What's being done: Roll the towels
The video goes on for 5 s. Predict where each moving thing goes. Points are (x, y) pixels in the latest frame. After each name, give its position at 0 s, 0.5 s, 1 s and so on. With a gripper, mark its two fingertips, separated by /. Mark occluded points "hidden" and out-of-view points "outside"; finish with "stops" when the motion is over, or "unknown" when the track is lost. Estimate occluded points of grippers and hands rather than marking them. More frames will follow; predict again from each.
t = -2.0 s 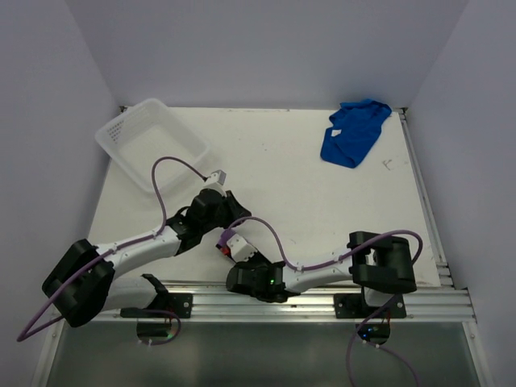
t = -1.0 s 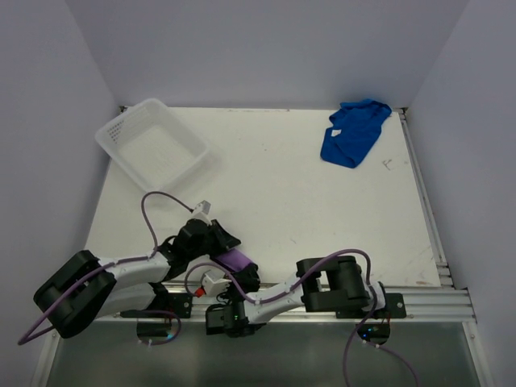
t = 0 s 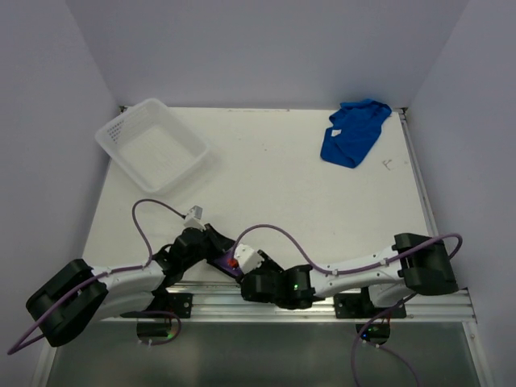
purple towel: (229, 264) (228, 264) (228, 265) (228, 268) (228, 270) (230, 264) (235, 252) stops
robot's left gripper: (233, 242)/(234, 241) (232, 242)/(234, 241) (232, 242)/(233, 242) (232, 243)/(233, 243) (231, 230)/(234, 229) (232, 215)/(236, 213) (235, 212)/(239, 211) (240, 218)/(244, 216) (226, 209)/(241, 207) (230, 236)/(244, 234) (228, 240)/(242, 238)
robot's right gripper: (253, 280)/(262, 267) (247, 263)/(256, 257) (243, 266)/(251, 262) (243, 275)/(248, 271) (246, 278)/(249, 275) (249, 270)/(252, 267) (252, 263)/(255, 261) (250, 267)/(253, 264) stops

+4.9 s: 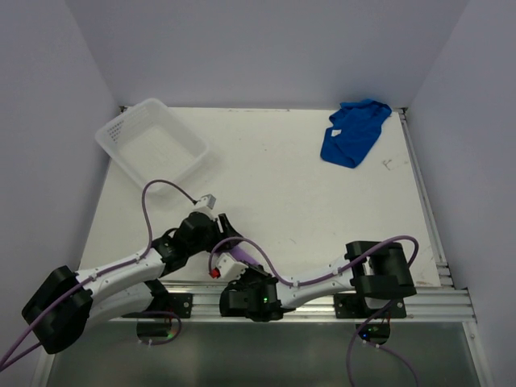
purple towel: (238, 255) (236, 257) (234, 260) (232, 260) (230, 266) (234, 265) (238, 263) (242, 261) (246, 258) (251, 254) (256, 251)
robot's left gripper: (229, 240)/(242, 238) (227, 241)/(240, 238) (226, 242)/(239, 239) (223, 243)/(237, 240) (215, 227)/(233, 227) (217, 236)/(235, 240) (233, 228)/(250, 240) (233, 227)/(246, 245) (240, 230)/(249, 252) (250, 231)/(255, 254) (252, 231)/(257, 254)
robot's right gripper: (250, 269)/(253, 265) (248, 270)/(259, 259) (250, 270)/(264, 258) (250, 268)/(252, 267) (251, 268)/(252, 267) (260, 263)/(260, 261) (262, 260)/(262, 258) (263, 257)/(263, 256) (266, 256)/(266, 254) (273, 252)/(273, 251) (275, 251)/(276, 250)

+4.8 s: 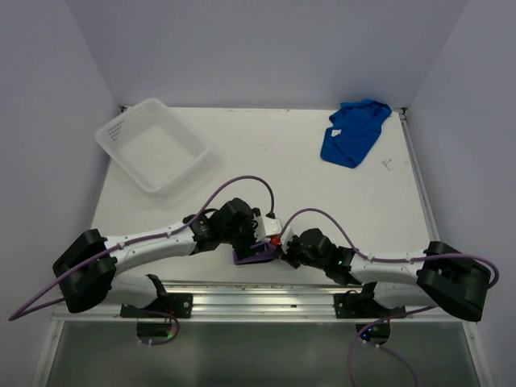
purple towel: (255, 252) (259, 248) (259, 248) (260, 248) (262, 247) (262, 244) (266, 236) (258, 216) (244, 160) hidden (167, 162)
robot's left gripper: (254, 230)/(258, 252) (247, 236)/(252, 259) (243, 231)/(249, 253) (247, 227)/(252, 250) (250, 230)/(254, 253) (253, 238)/(253, 243) (256, 234)/(257, 238) (245, 217)/(246, 221) (226, 160)/(229, 162) (169, 134)/(173, 134) (162, 168)/(166, 168)
robot's right gripper: (274, 252)/(275, 250) (276, 247)/(276, 245) (275, 247)/(276, 246) (276, 248)/(276, 247) (278, 250)/(279, 248) (275, 250)/(279, 243) (275, 243)/(289, 225) (292, 226)/(313, 213) (292, 230)/(313, 218) (291, 234)/(312, 221) (290, 234)/(310, 221)

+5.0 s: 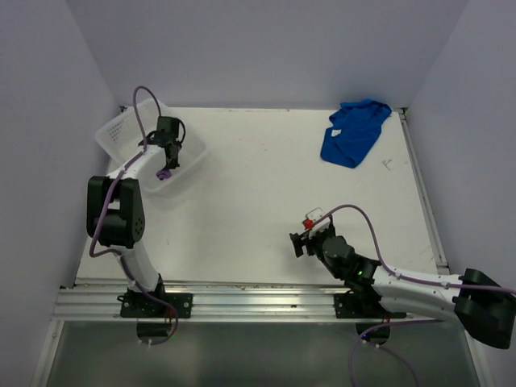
blue towel: (354, 133) (354, 133) (354, 133) (354, 133) (354, 133) (354, 133) (354, 133) (353, 133) (319, 167) (283, 201) (267, 215)
robot's left gripper: (162, 166)/(166, 166) (164, 175)/(168, 175) (156, 174)/(174, 174) (146, 155)/(173, 154) (145, 134)/(177, 133) (170, 162)/(199, 165) (184, 166)/(211, 172) (186, 168)/(214, 173) (180, 165)/(209, 170) (176, 166)/(205, 169) (189, 193)/(214, 194)
robot's right gripper: (290, 234)/(310, 221) (290, 234)/(310, 221) (289, 234)/(309, 221) (289, 235)/(308, 222) (286, 206)/(312, 198) (324, 151)/(341, 154) (314, 158)/(328, 158) (320, 155)/(320, 155) (286, 189)/(286, 189) (235, 233)/(247, 227) (247, 221)/(255, 218)

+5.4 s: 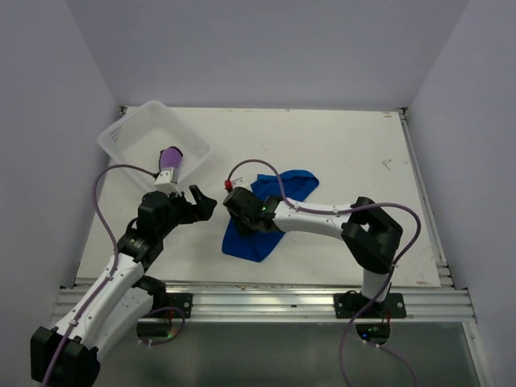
blue towel: (267, 214) (267, 215) (273, 217) (282, 219) (288, 222) (290, 223) (289, 223) (283, 220) (277, 216) (278, 219) (282, 220)
robot's left gripper: (192, 203)/(215, 201) (193, 217)/(215, 213) (198, 223)/(217, 219) (205, 229)/(222, 225) (231, 194)/(247, 197) (257, 207)/(271, 213) (262, 211)/(262, 211) (238, 195)/(238, 195) (221, 197)/(224, 198) (222, 209)/(227, 210) (221, 225)/(232, 228)
robot's right gripper: (242, 229)/(252, 224) (249, 226)/(249, 226) (273, 226)/(273, 226) (318, 244)/(318, 244) (332, 253)/(332, 253) (334, 255)/(334, 255) (335, 254)/(335, 254) (337, 239)/(337, 239) (344, 222)/(344, 222) (343, 199)/(343, 199) (369, 193)/(369, 193)

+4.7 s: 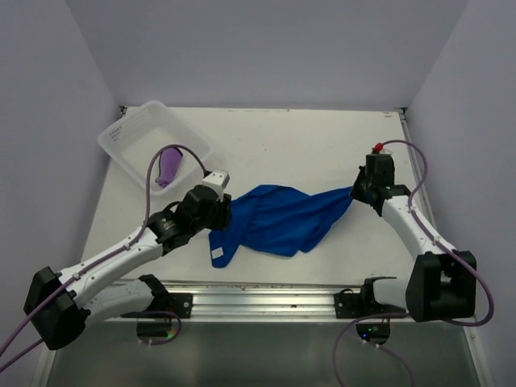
blue towel: (279, 221) (284, 219) (289, 218) (293, 217) (294, 216) (291, 217) (282, 219) stops
robot's left gripper: (219, 212)/(231, 216) (227, 224)/(238, 227) (238, 224)/(242, 225) (225, 206)/(225, 206) (194, 192)/(194, 192) (219, 219)/(231, 223) (221, 216)/(242, 221) (204, 213)/(222, 207) (203, 217)/(219, 208) (206, 221)/(220, 211) (209, 211)/(220, 204)
robot's right gripper: (355, 192)/(355, 192) (366, 196)/(366, 196) (361, 198)/(361, 198) (363, 198)/(363, 198) (368, 187)/(368, 187) (361, 190)/(367, 192) (359, 189)/(364, 191) (354, 190)/(356, 190) (351, 190)/(352, 191) (349, 190)/(350, 191) (346, 191)/(346, 191)

